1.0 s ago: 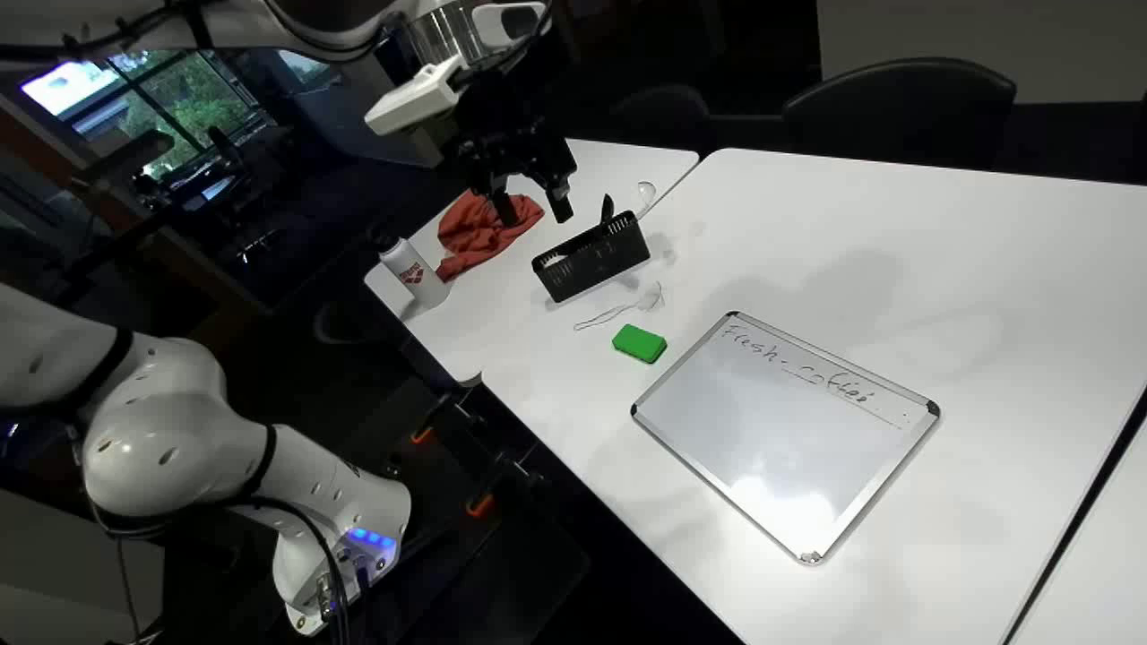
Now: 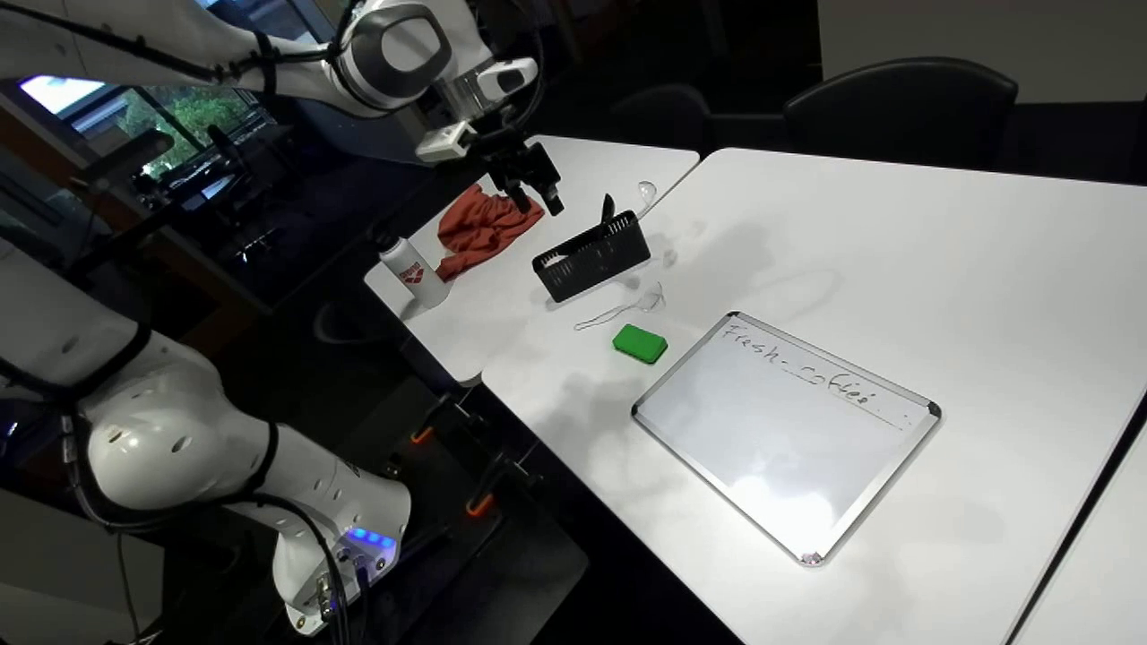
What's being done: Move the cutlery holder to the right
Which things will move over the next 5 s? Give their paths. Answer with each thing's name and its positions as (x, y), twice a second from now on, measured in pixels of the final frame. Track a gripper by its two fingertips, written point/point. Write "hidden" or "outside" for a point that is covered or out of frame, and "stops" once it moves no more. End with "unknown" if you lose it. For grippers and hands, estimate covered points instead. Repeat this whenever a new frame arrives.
black cutlery holder: (591, 256) (591, 256) (591, 256) (591, 256) (591, 256) (591, 256) (591, 256) (590, 256) (593, 251) (620, 222) (660, 220)
gripper: (559, 211)/(529, 211) (576, 248)/(555, 240) (576, 250)/(556, 241) (578, 254)/(562, 238) (591, 257)/(577, 238) (596, 263)/(583, 243) (595, 264)/(587, 252) (591, 260)/(590, 258) (593, 254)/(592, 253) (617, 228)/(616, 226) (674, 212)/(675, 210)

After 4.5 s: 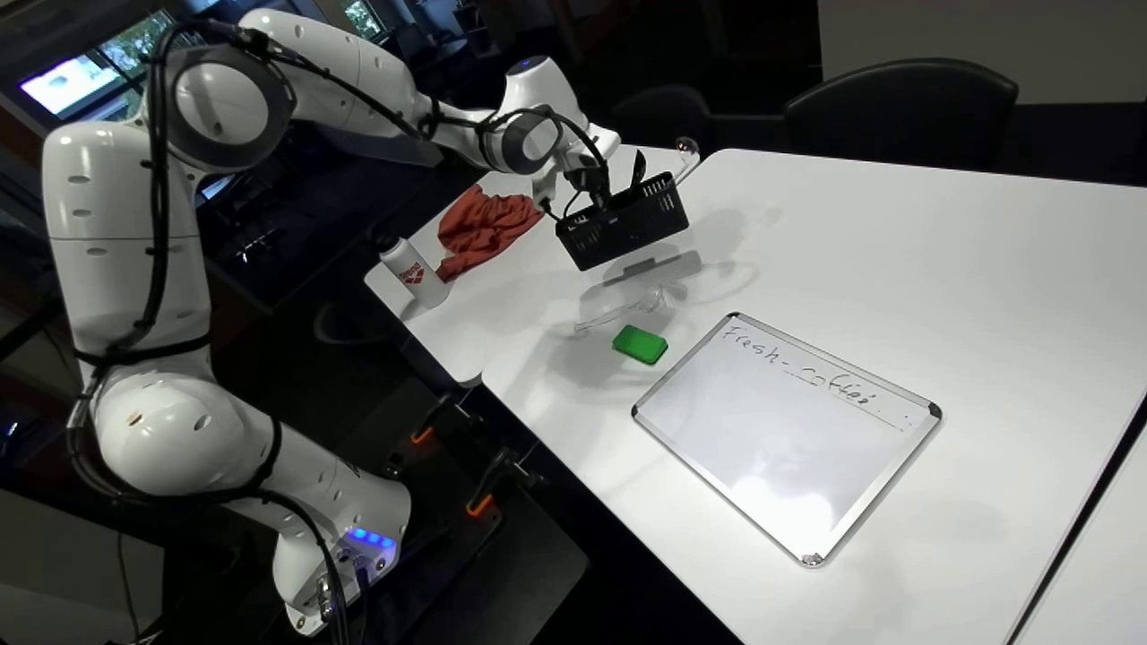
black cutlery holder: (622, 220) (663, 220) (704, 220) (742, 222) (820, 245) (856, 272) (866, 294) (861, 296) stops
gripper: (620, 226)/(619, 224) (678, 212)/(679, 211) (722, 228)/(723, 225) (720, 227)/(721, 225) (787, 241)/(788, 239) (831, 271)/(833, 268) (837, 286)/(839, 284) (834, 291)/(836, 289) (829, 289)/(840, 278) (826, 270)/(859, 235) (820, 221)/(853, 173)

